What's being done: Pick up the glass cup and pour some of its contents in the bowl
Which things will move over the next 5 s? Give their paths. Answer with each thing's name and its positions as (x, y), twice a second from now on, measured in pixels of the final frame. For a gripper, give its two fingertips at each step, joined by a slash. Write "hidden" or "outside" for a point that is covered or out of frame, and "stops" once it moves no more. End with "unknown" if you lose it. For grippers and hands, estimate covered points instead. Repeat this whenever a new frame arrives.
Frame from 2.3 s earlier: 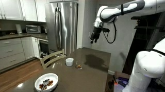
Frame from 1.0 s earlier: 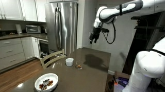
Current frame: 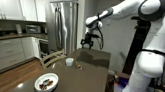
gripper: (90, 49)/(83, 49) (90, 52)/(83, 49) (89, 54)/(83, 51) (87, 56)/(81, 54) (84, 58)/(79, 56) (85, 56)/(81, 54) (86, 57)/(81, 55) (85, 59)/(80, 58) (85, 59)/(80, 57) (86, 58)/(81, 57) (86, 62)/(80, 60)

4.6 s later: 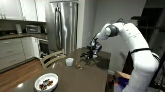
gripper: (86, 59)/(81, 57) (86, 62)/(80, 61) (84, 63)/(78, 62) (84, 64)/(78, 62) (84, 64)/(78, 63) (84, 65)/(77, 63) (83, 65)/(77, 63) (82, 66)/(76, 64) (82, 66)/(76, 64) (82, 66)/(76, 64) (81, 64)/(75, 62)

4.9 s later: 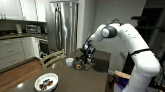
clear glass cup: (79, 65) (76, 65) (75, 65) (72, 67) (70, 67) (66, 66) (65, 66) (62, 68) (60, 66) (57, 66) (53, 68)
portion of trail mix: (78, 66) (76, 66) (74, 67) (71, 69) (69, 68) (65, 67) (64, 68) (62, 69) (60, 67) (57, 67) (53, 69)
gripper: (81, 64)/(75, 63) (79, 64)/(73, 61) (77, 66)/(70, 64) (75, 68)/(68, 67) (73, 68)/(65, 66) (69, 68)/(61, 66) (68, 68)/(61, 66) (65, 71)/(58, 68) (63, 69)/(55, 66) (60, 70)/(52, 66) (56, 72)/(48, 69)

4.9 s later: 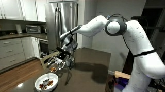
clear glass cup: (54, 68) (52, 69) (51, 70) (49, 70) (49, 71) (50, 72) (48, 72) (46, 73) stops
portion of trail mix: (53, 69) (51, 69) (50, 70) (48, 70) (49, 71) (49, 71) (47, 71) (45, 71) (45, 72) stops
gripper: (56, 72)/(48, 69) (54, 73)/(47, 69) (53, 74)/(45, 70) (51, 75)/(43, 71) (52, 76)/(44, 73) (53, 77)/(44, 74) (51, 78)/(42, 74) (48, 76)/(39, 73) (48, 77)/(40, 74) (48, 77)/(40, 74) (47, 76)/(39, 74)

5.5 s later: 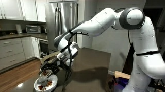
clear glass cup: (45, 74) (46, 74) (46, 75) (42, 73) (42, 72) (43, 72) (44, 73) (45, 74) (46, 75) (46, 74) (45, 73)
portion of trail mix: (45, 73) (47, 73) (46, 73) (43, 74) (45, 78) (46, 82) (46, 82) stops
gripper: (47, 77)/(39, 74) (49, 76)/(41, 73) (48, 77)/(41, 74) (44, 77)/(37, 74) (43, 76)/(36, 73) (45, 74)/(38, 72) (45, 73)/(39, 71) (46, 73)/(40, 71) (48, 79)/(41, 77) (48, 79)/(41, 77) (48, 77)/(40, 75)

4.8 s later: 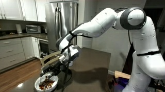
clear glass cup: (46, 74) (44, 72) (43, 69) (44, 68) (46, 69) (46, 69) (45, 67) (43, 65) (44, 68) (47, 72) (48, 72)
gripper: (48, 78)/(41, 76) (46, 75)/(39, 73) (45, 72)/(38, 70) (46, 71)/(39, 68) (48, 72)/(41, 70) (48, 72)/(41, 70) (47, 71)/(40, 68) (45, 69)/(38, 66) (47, 72)/(40, 69) (48, 76)/(41, 73) (50, 76)/(42, 73)

